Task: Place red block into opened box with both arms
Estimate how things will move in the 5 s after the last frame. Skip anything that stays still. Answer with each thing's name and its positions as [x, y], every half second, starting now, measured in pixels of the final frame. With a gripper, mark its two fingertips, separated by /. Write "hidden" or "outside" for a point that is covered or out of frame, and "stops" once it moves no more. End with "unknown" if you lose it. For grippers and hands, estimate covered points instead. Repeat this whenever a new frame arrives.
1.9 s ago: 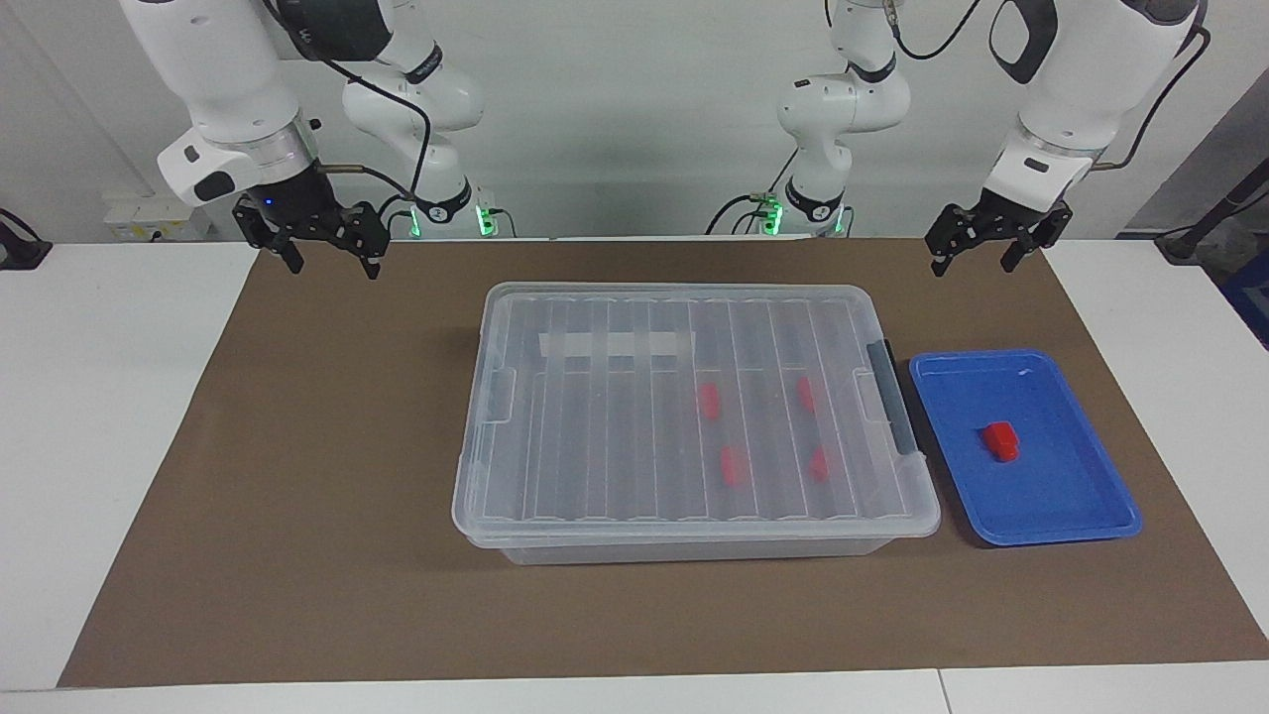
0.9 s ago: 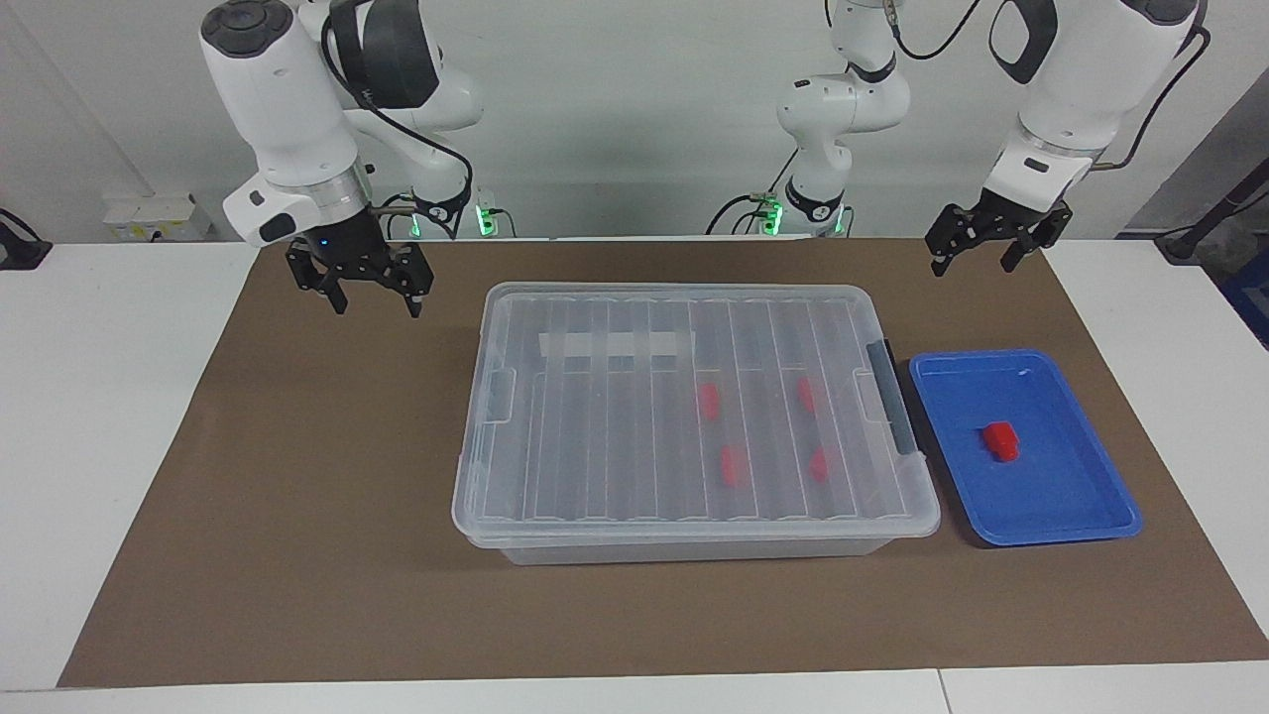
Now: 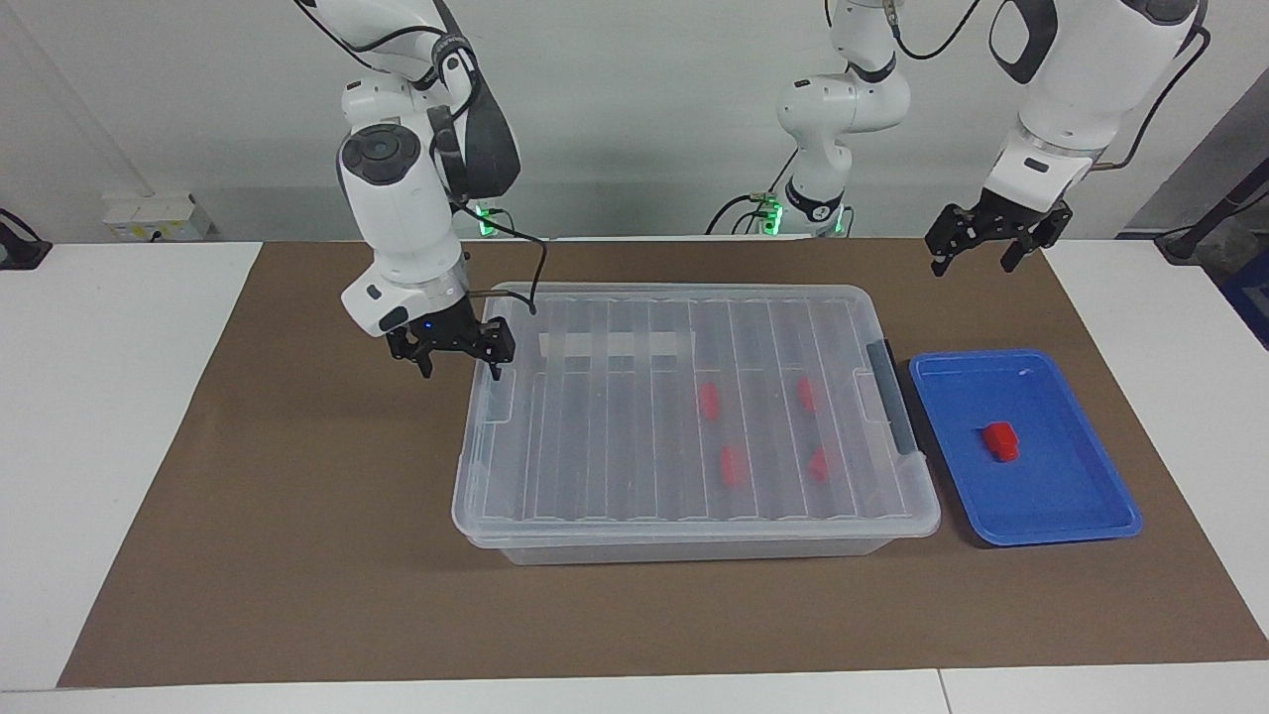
clear plastic box lid: [688, 409] [688, 409] [666, 409] [619, 409] [566, 410] [517, 409] stops
red block: [1001, 440] [1001, 440] [1001, 440] [1001, 440] [1001, 440] [1001, 440] [1001, 440] [1002, 439] [1004, 428] [987, 401] [911, 367]
robot's left gripper: [942, 271]/[1006, 265] [942, 271]/[1006, 265] [944, 280]/[1008, 274] [967, 386]/[1021, 377] [963, 440]/[1015, 439] [967, 441]/[1020, 440] [968, 441]/[1021, 440] [975, 446]/[1010, 445] [983, 438]/[1002, 437] [978, 393]/[997, 388] [882, 362]/[899, 353]
robot's right gripper: [430, 373]/[493, 375] [433, 375]/[495, 378] [404, 379]/[467, 383] [355, 382]/[420, 380] [306, 388]/[372, 378] [260, 390]/[328, 373] [257, 390]/[324, 372] [267, 349]/[337, 343] [314, 313]/[386, 317] [292, 280]/[366, 284] [278, 277]/[349, 282]

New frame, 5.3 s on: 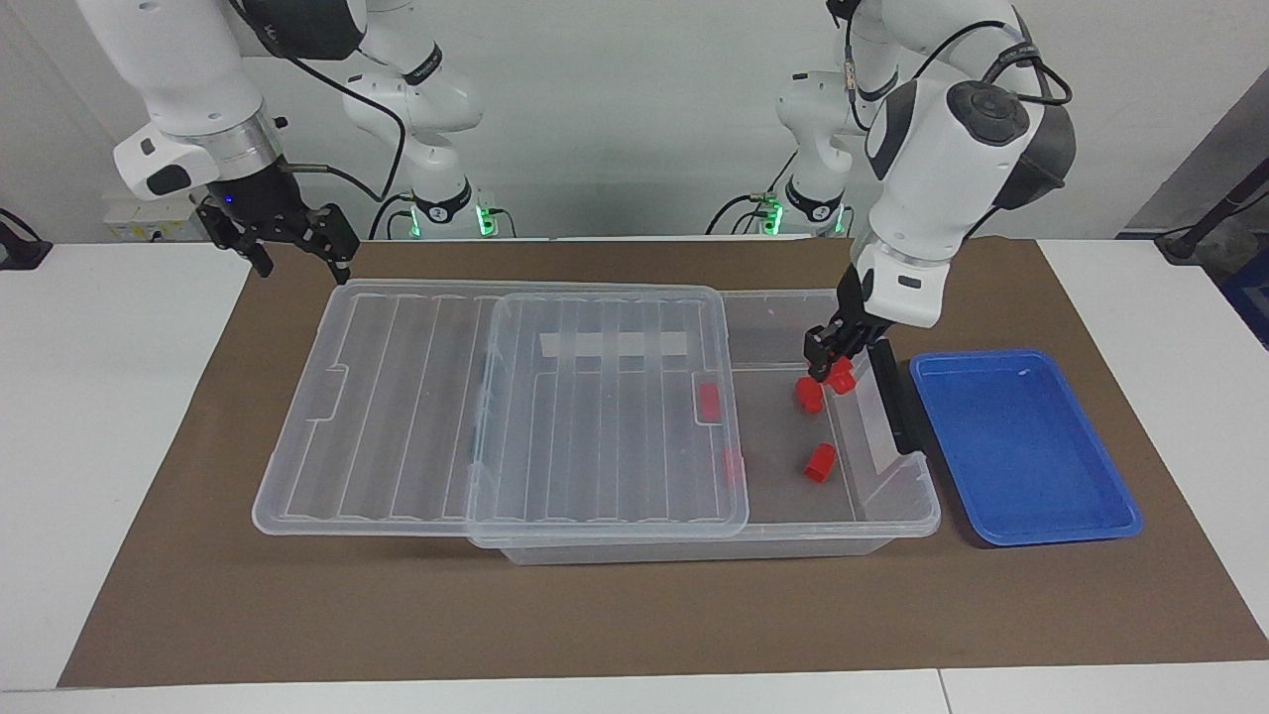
red block: [841, 375] [793, 408] [772, 400] [766, 410] stops
robot's left gripper: [820, 379]/[838, 369] [776, 413]/[794, 406] [754, 405]/[773, 401] [751, 414]/[769, 410] [753, 417]/[771, 414] [754, 422]/[773, 419] [752, 422]/[775, 419] [747, 422]/[782, 416] [777, 381]/[821, 370] [908, 300]/[966, 287] [927, 286]/[986, 275]
robot's right gripper: [270, 271]/[341, 279] [277, 271]/[348, 277] [282, 271]/[354, 277] [284, 272]/[355, 278] [287, 274]/[358, 280] [284, 279]/[355, 285] [282, 276]/[353, 283] [276, 276]/[350, 280] [272, 315]/[308, 316] [250, 380]/[251, 380] [262, 414]/[263, 415]

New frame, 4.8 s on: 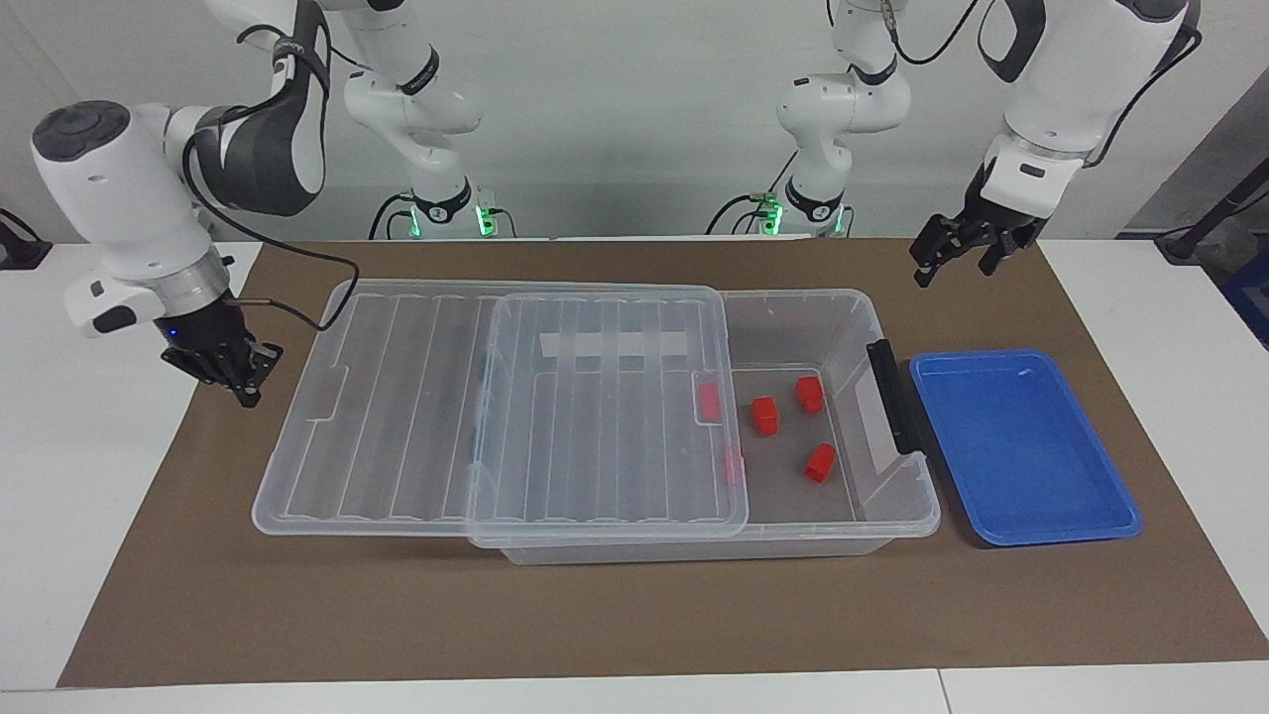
clear plastic box lid: [512, 411] [512, 411] [532, 411] [588, 411] [647, 409] [679, 409] stops
robot's left gripper: [926, 282]/[985, 270] [936, 288]/[995, 275] [981, 278]/[1035, 262] [985, 265]/[1041, 249] [957, 265]/[1016, 251] stops
robot's right gripper: [251, 401]/[252, 401] [275, 418]/[276, 418] [299, 419]/[300, 419] [360, 410]/[361, 410] [423, 400]/[424, 400] [456, 391]/[456, 391] [457, 391]/[457, 391] [457, 391]/[457, 390] [449, 386]/[450, 386] [369, 357]/[401, 358] [327, 320]/[396, 326]

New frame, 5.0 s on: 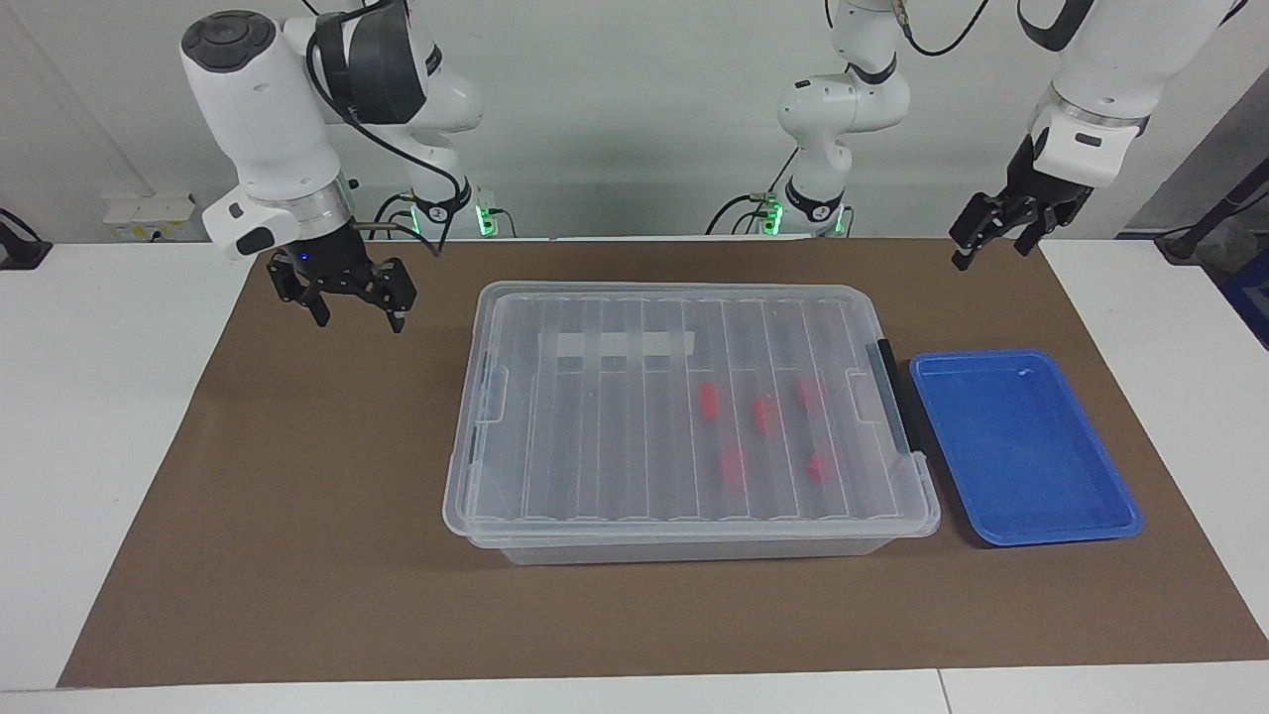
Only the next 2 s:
robot's right gripper: [328, 322]/[397, 328] [310, 278]/[381, 287] [310, 265]/[382, 274] [312, 266]/[384, 273] unknown

